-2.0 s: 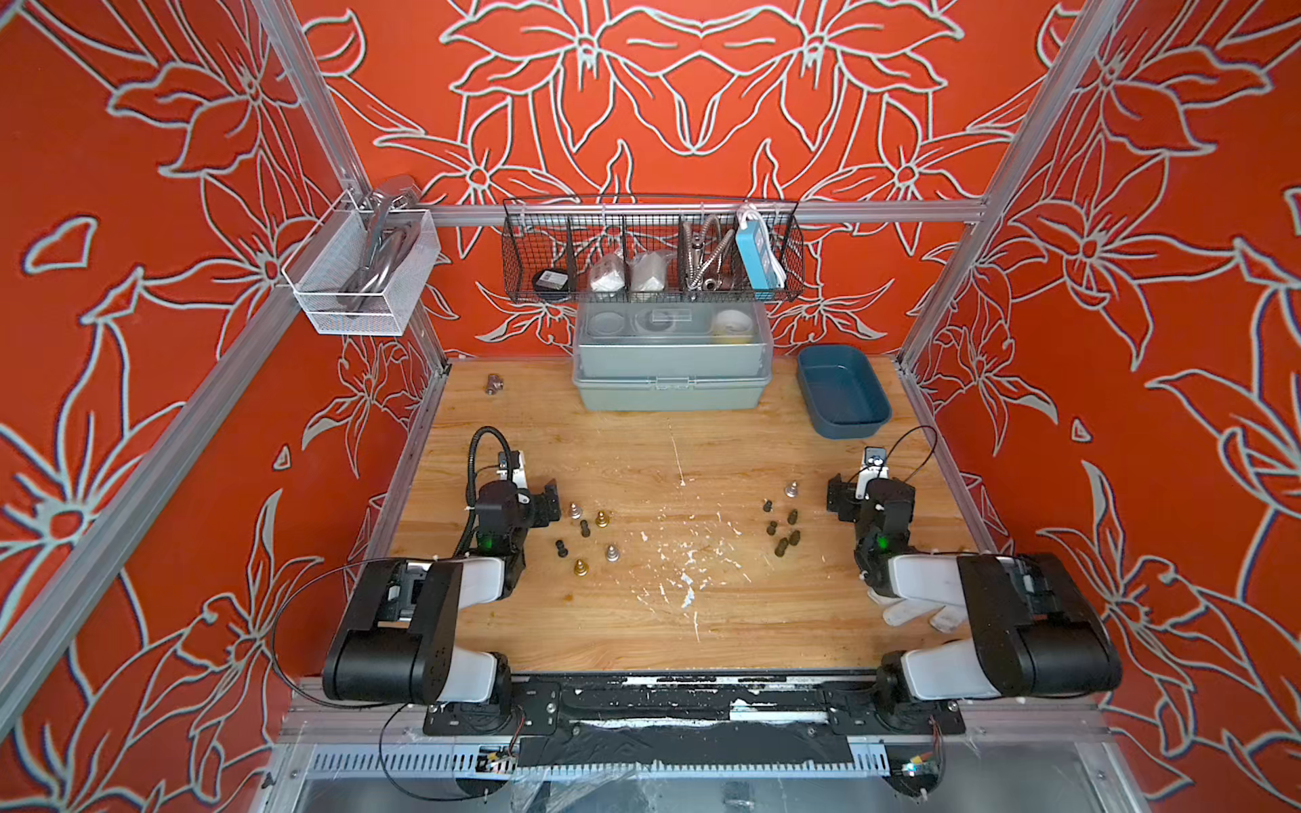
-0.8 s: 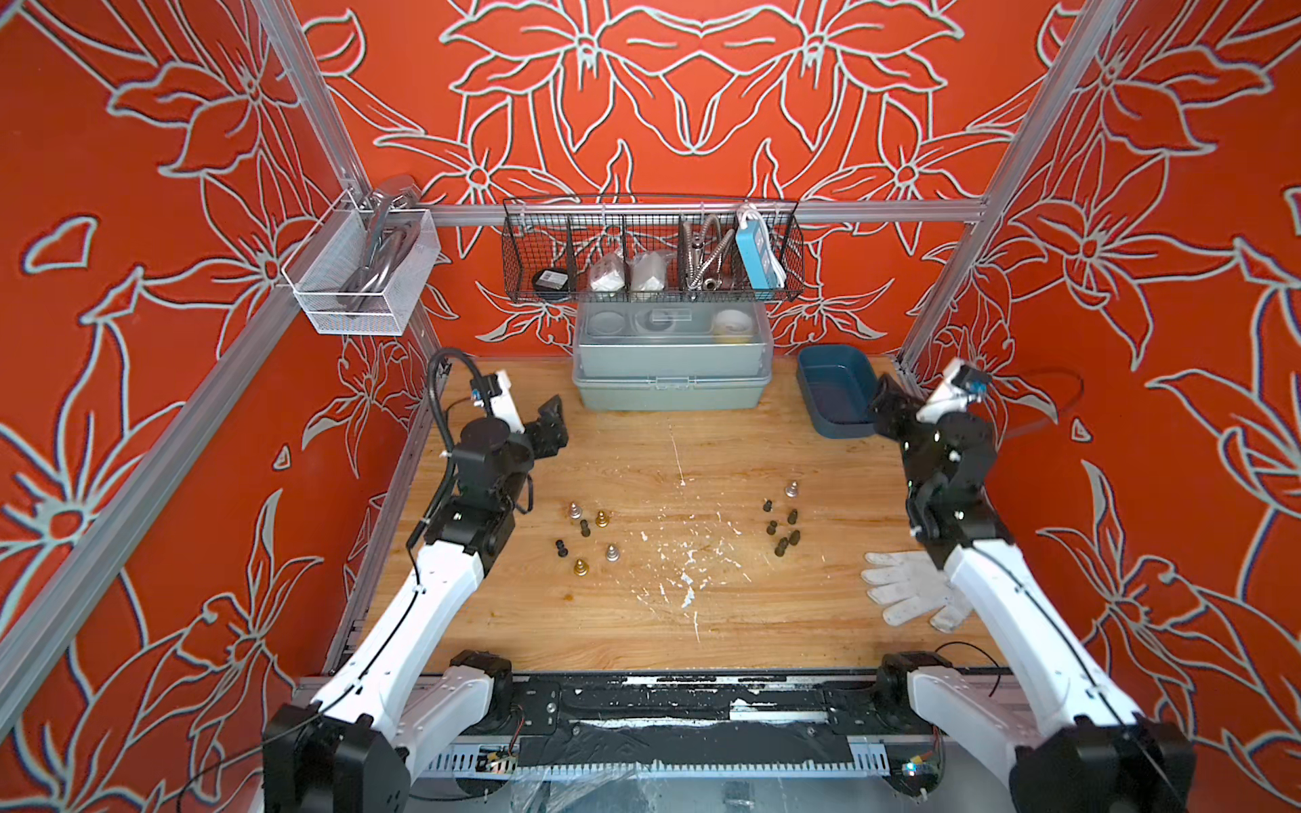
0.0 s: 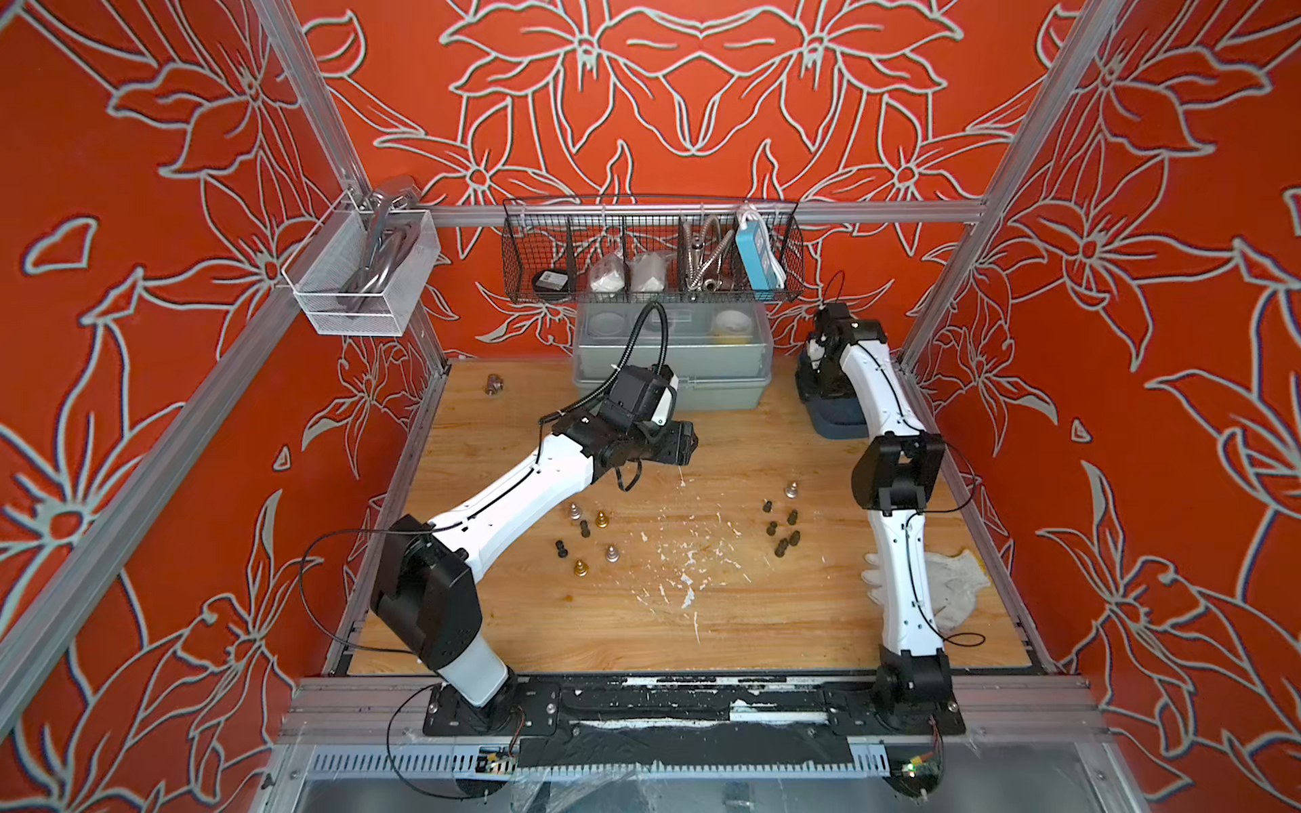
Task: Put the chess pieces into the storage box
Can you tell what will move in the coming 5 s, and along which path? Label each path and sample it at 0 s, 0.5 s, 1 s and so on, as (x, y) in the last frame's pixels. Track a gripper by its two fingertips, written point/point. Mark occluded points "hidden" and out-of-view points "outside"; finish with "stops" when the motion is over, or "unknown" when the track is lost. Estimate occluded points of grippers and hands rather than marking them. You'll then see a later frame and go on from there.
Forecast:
teal storage box: (842, 390) (842, 390) (847, 392) (811, 388) (707, 449) (705, 488) (701, 506) stops
left gripper: (685, 433)/(683, 455) (648, 467)/(642, 492) (605, 504)/(597, 533) (567, 510)/(563, 539) (551, 506)/(547, 537) (547, 506)/(543, 537) (553, 506)/(549, 537) (556, 506)/(552, 537) (557, 505)/(553, 536) (557, 504)/(553, 535) (567, 503)/(587, 514)
right gripper: (799, 390)/(819, 388) (801, 402)/(815, 400) (809, 402)/(815, 402) (773, 429)/(779, 427) (665, 506)/(671, 504) (659, 526)/(665, 524) (655, 537)/(663, 535) (652, 539)/(663, 537) (650, 534)/(667, 530) (650, 522)/(673, 516) (691, 534)/(694, 521)

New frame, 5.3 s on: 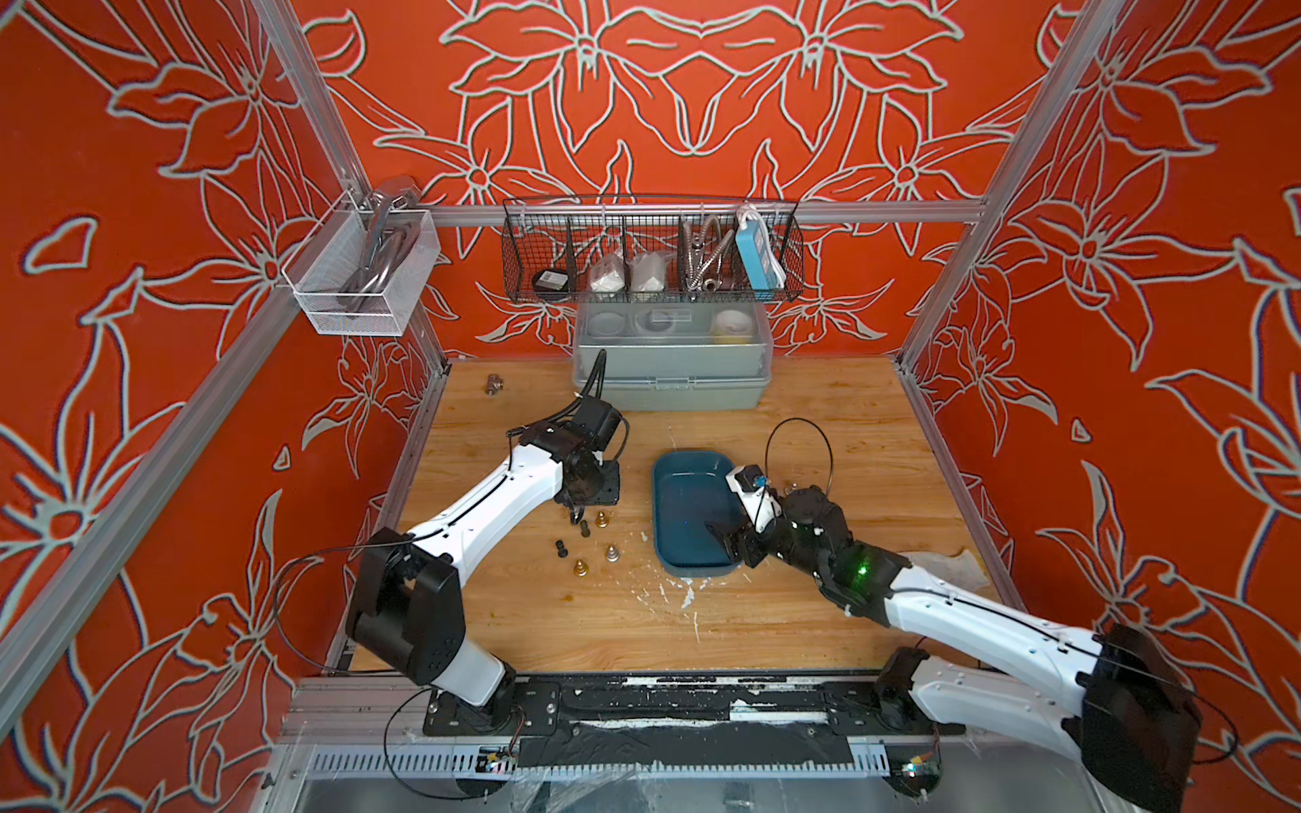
gold chess piece: (602, 518) (602, 518) (602, 518) (610, 528) (625, 544) (640, 560) (639, 566) (634, 567) (628, 568) stops
left gripper: (573, 502)/(608, 502) (580, 507)/(612, 507) (581, 512)/(612, 512) (582, 515)/(610, 515) (583, 517)/(606, 517) (583, 518)/(602, 518) (578, 513)/(605, 513) (570, 519)/(599, 519) (564, 527)/(592, 527) stops

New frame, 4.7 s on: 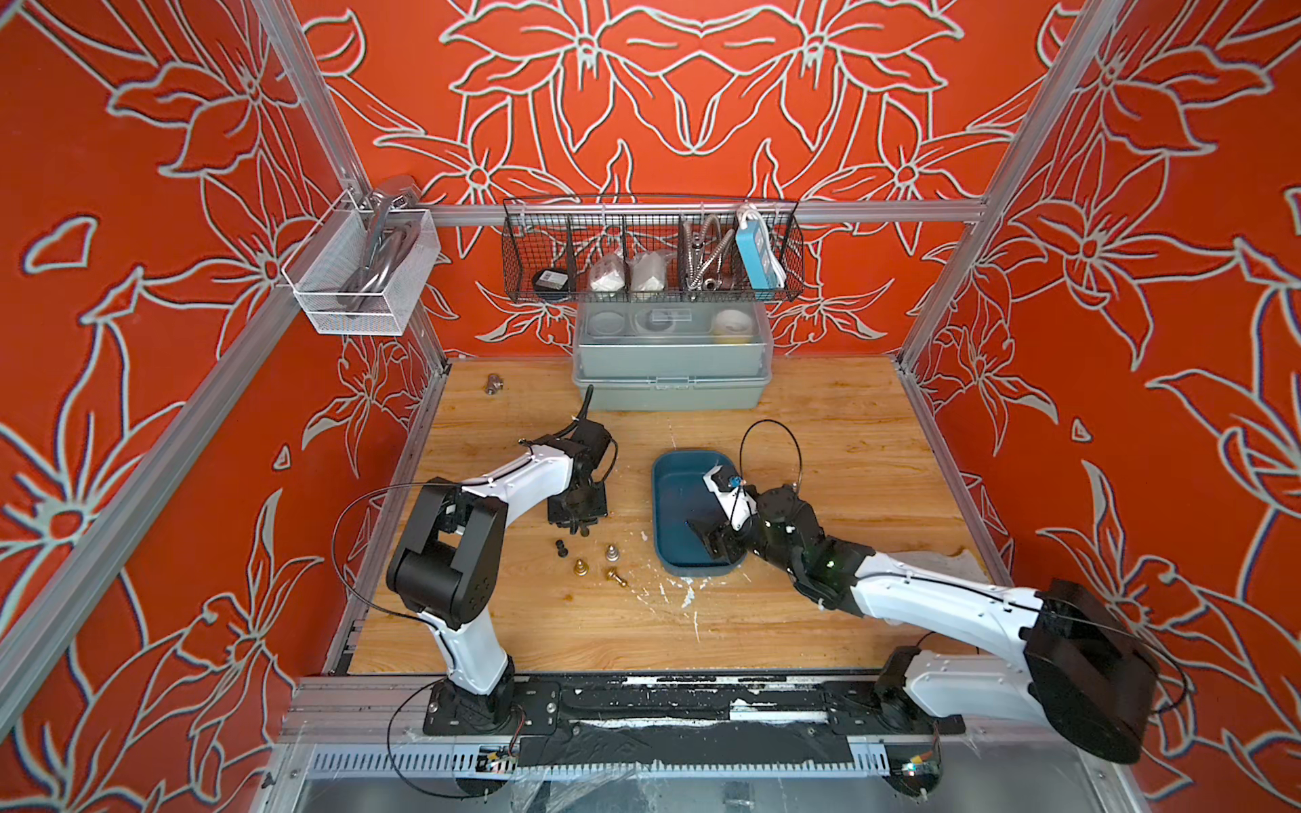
dark chess piece: (583, 526) (583, 526) (585, 528) (590, 507) (637, 474) (671, 472) stops
left gripper: (569, 528)/(594, 528) (571, 528)/(592, 528) (576, 530)/(590, 528) (584, 508)/(598, 507) (631, 474)/(644, 474) (665, 472)/(677, 472) (667, 474)/(679, 474) (665, 480)/(677, 480) (662, 480)/(680, 483) (659, 466)/(683, 469) (654, 484)/(667, 493)
right gripper: (697, 537)/(687, 520) (696, 537)/(685, 520) (695, 538)/(685, 522) (698, 534)/(688, 517) (724, 524)/(715, 503) (734, 520)/(726, 498) (736, 520)/(728, 498) (736, 520)/(728, 498) (736, 520)/(728, 498) (742, 512)/(735, 489) (750, 504)/(754, 488)

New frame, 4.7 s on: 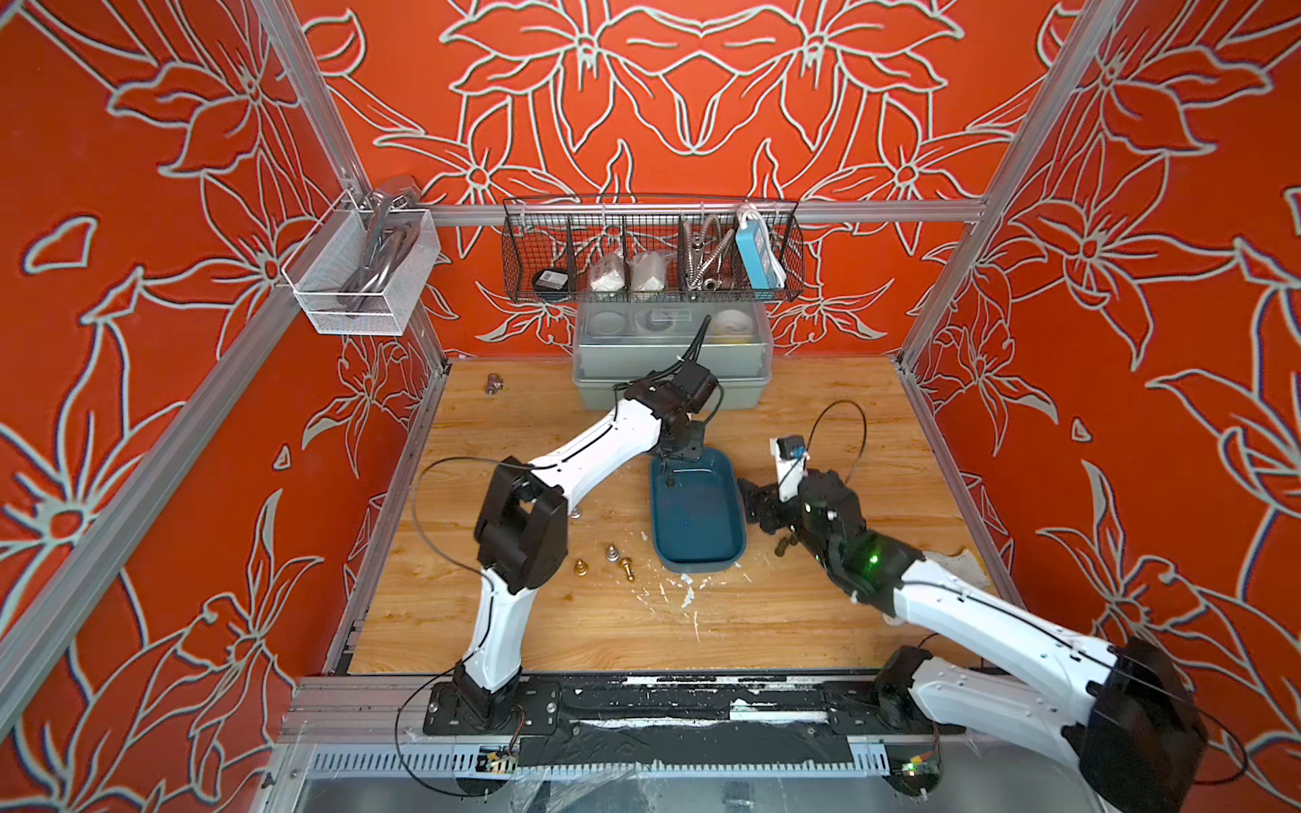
dark chess piece: hidden hidden (766, 504) (766, 504) (766, 504) (766, 504) (766, 503) (762, 494) (733, 472) (694, 468) (689, 472)
left gripper: (659, 457)/(685, 459) (651, 501)/(656, 516) (645, 536)/(633, 561) (647, 535)/(635, 560) (648, 535)/(636, 559) (648, 535)/(636, 559) (650, 530)/(639, 555) (652, 519)/(642, 544) (642, 512)/(633, 536) stops
right gripper: (746, 506)/(740, 484) (753, 503)/(764, 491) (758, 501)/(782, 497) (758, 504)/(779, 501) (759, 506)/(776, 504) (760, 505)/(774, 504) (760, 503)/(772, 503) (756, 494)/(768, 493) (727, 472)/(739, 470) (688, 468)/(700, 466) (683, 472)/(695, 470)

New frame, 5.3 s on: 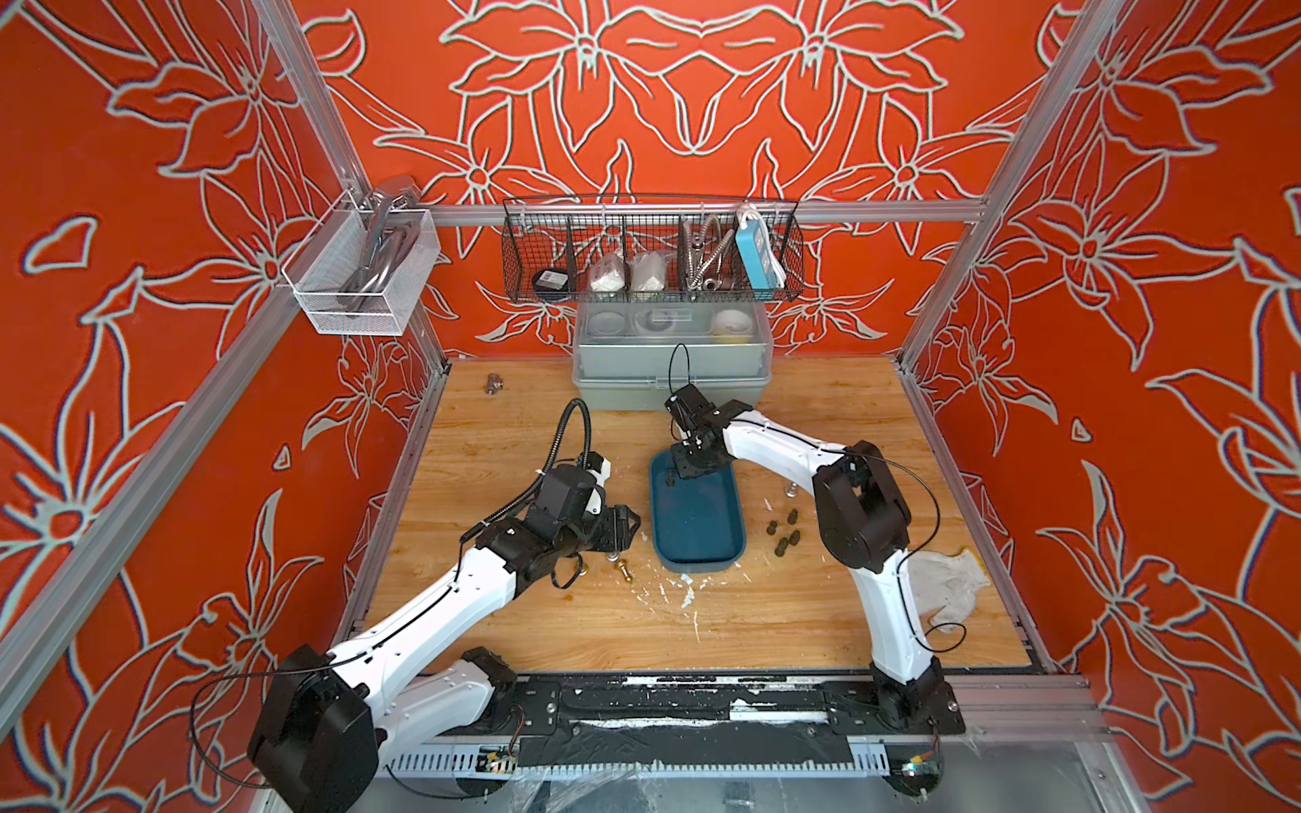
left gripper: (638, 518)/(628, 543) (639, 518)/(629, 543) (640, 518)/(630, 543) (640, 518)/(630, 543) (640, 518)/(630, 543) (640, 518)/(630, 543) (667, 527)/(655, 551) (693, 537)/(679, 559) stops
right gripper: (683, 476)/(695, 474) (682, 477)/(694, 475) (681, 479)/(693, 477) (681, 480)/(693, 478) (679, 482)/(697, 478) (679, 478)/(701, 474) (726, 496)/(749, 492) (773, 514)/(797, 510) (762, 522)/(787, 518) stops

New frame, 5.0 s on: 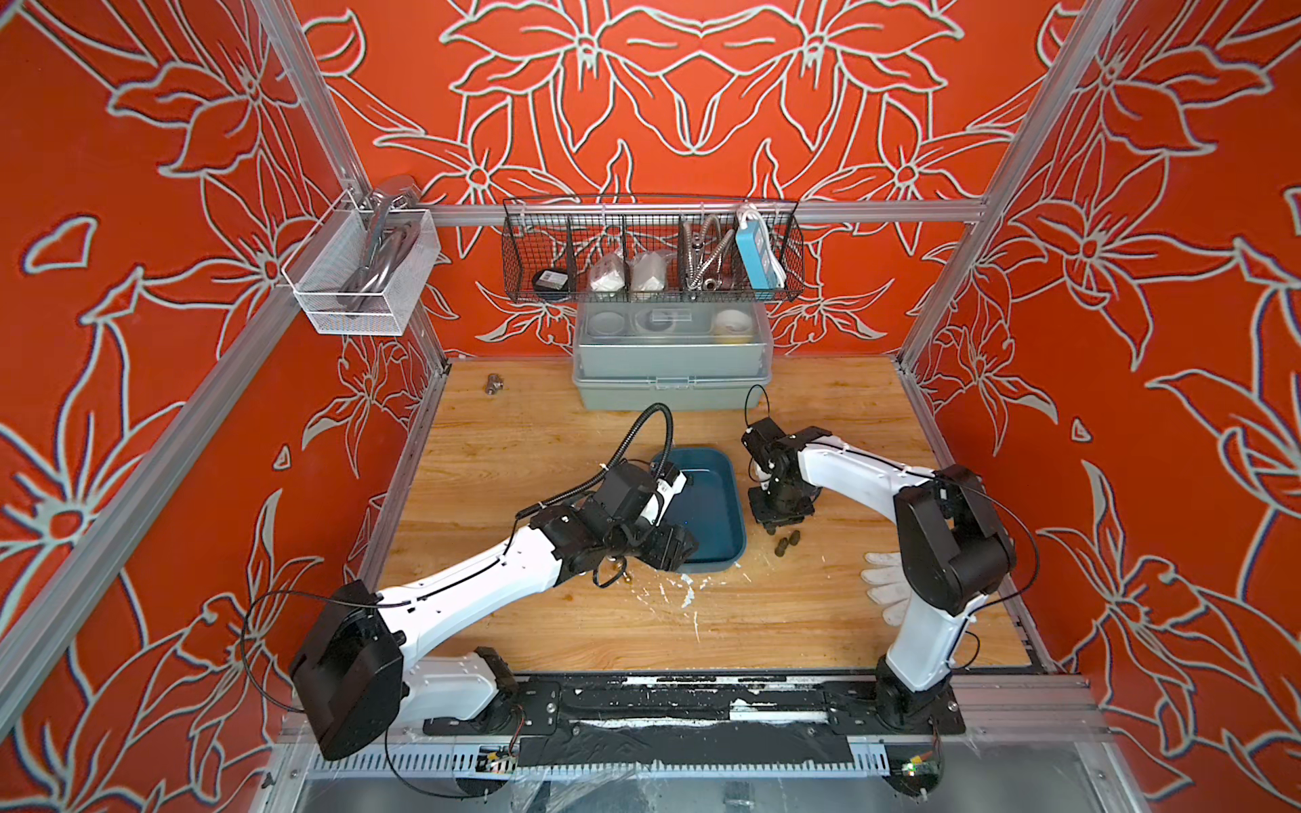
dark chess piece: (770, 526) (770, 526) (770, 526) (770, 525) (766, 508) (730, 463) (703, 470) stops
left gripper: (693, 541)/(679, 563) (693, 541)/(679, 563) (693, 539)/(679, 561) (695, 537)/(681, 559) (693, 522)/(681, 545) (675, 508)/(665, 533) (665, 508)/(655, 533) (661, 514)/(651, 538) stops
right gripper: (762, 526)/(783, 524) (762, 526)/(779, 524) (764, 526)/(777, 524) (764, 525)/(777, 523) (760, 508)/(773, 506) (724, 463)/(736, 461) (697, 470)/(709, 467) stops

